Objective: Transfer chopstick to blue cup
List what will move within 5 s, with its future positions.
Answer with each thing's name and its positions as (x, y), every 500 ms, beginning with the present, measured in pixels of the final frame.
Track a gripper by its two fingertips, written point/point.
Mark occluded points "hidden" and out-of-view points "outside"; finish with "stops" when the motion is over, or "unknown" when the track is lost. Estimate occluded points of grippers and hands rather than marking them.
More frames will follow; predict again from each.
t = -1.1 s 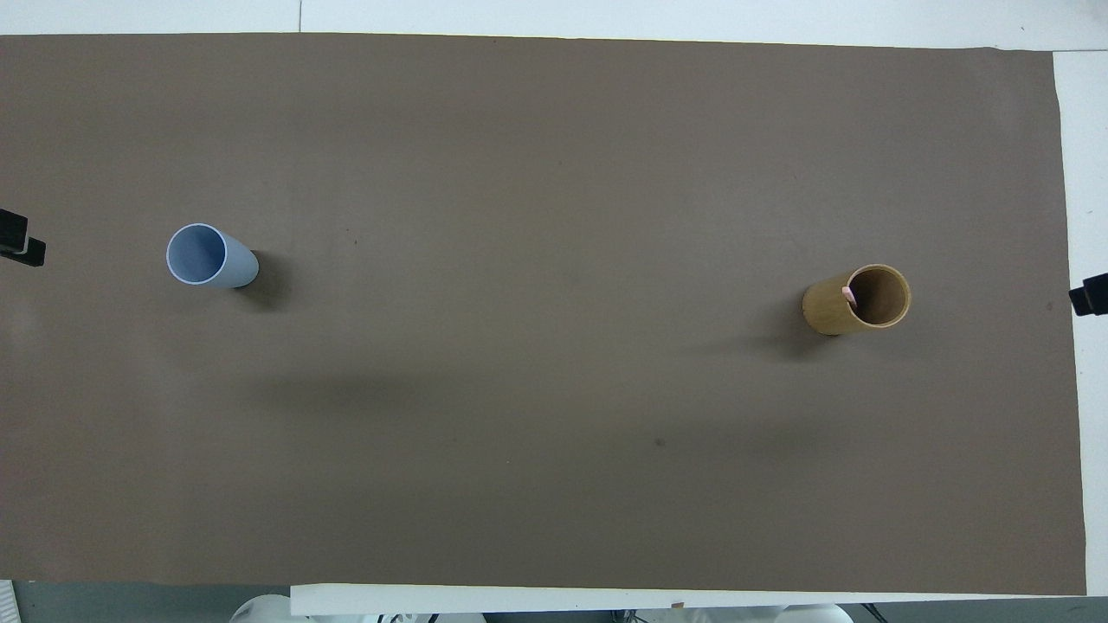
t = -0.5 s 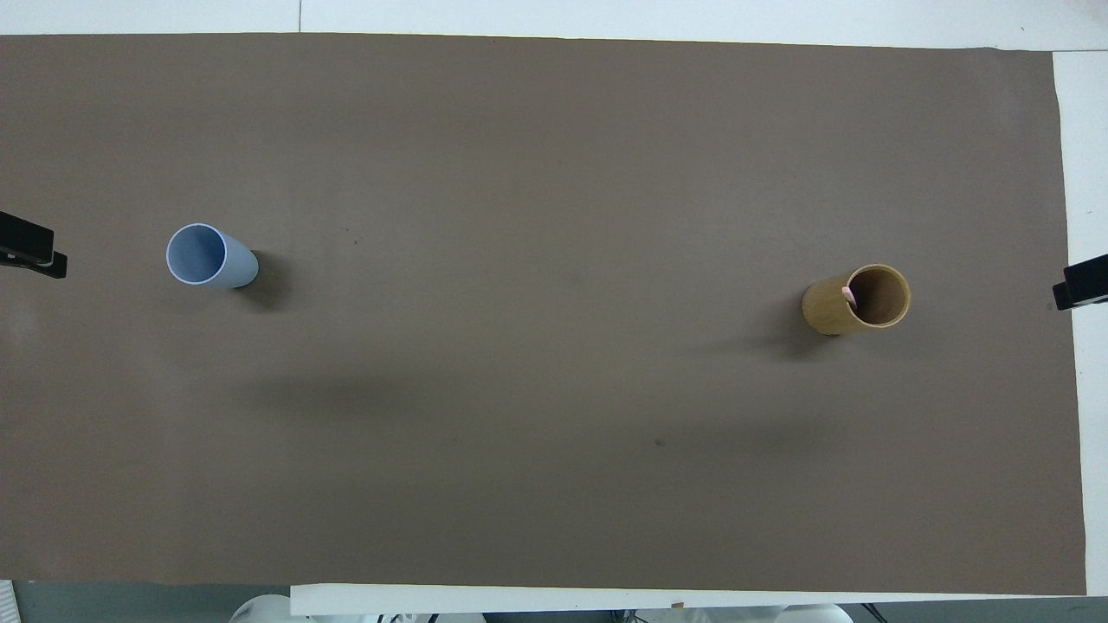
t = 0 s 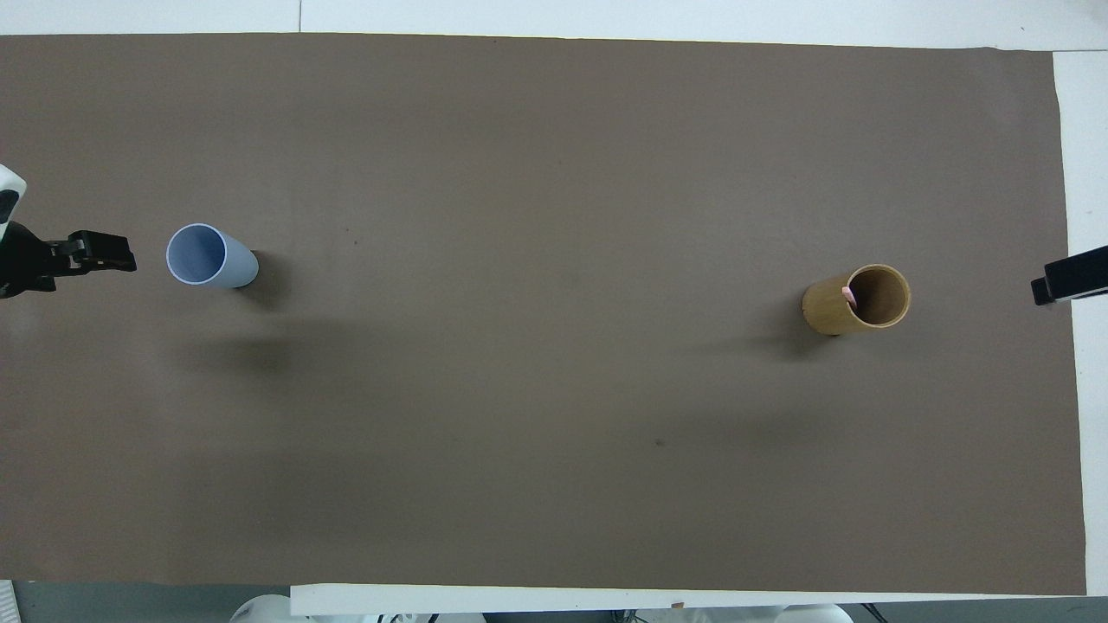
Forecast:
blue cup: (211, 256) (213, 256) (228, 249) (332, 245) (457, 287) (488, 305) stops
bamboo cup: (857, 299) (857, 299) (857, 299) (857, 299) (857, 299) (857, 299) (856, 304) (848, 334) stops
pink chopstick: (847, 299) (847, 299) (847, 299) (847, 299) (847, 299) (847, 299) (849, 297) (870, 291) (783, 250) (552, 235) (472, 250)
robot's left gripper: (121, 260)/(45, 280) (179, 251)/(132, 270) (178, 252)/(175, 253) (281, 241)/(277, 243) (460, 307)/(457, 308) (467, 296)/(450, 303) (424, 269)/(354, 300) (106, 248)/(10, 269) (95, 248)/outside stops
robot's right gripper: outside/(1051, 293) (1044, 229)/(986, 287) (961, 248)/(942, 320) (857, 242)/(838, 309) (850, 255)/(835, 320) (848, 269)/(838, 318) (839, 289)/(837, 297) (887, 254)/(886, 261) (756, 204)/(752, 213) (464, 207)/(458, 214) (449, 220)/(444, 225)

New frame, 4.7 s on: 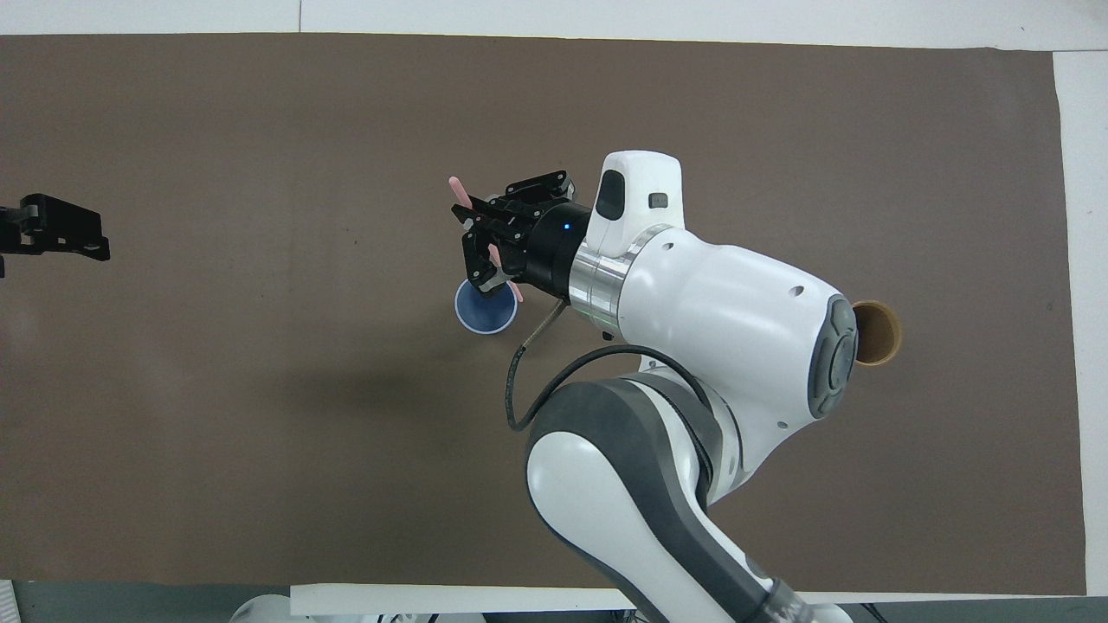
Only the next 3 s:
pink chopstick: (488, 241) (460, 258) (465, 266) stops
robot's right gripper: (473, 205)/(468, 211) (447, 221)/(442, 226) (467, 206)/(433, 242) (577, 136)/(529, 197) (772, 130)/(724, 190) (1011, 219)/(927, 257) outside/(1051, 283)

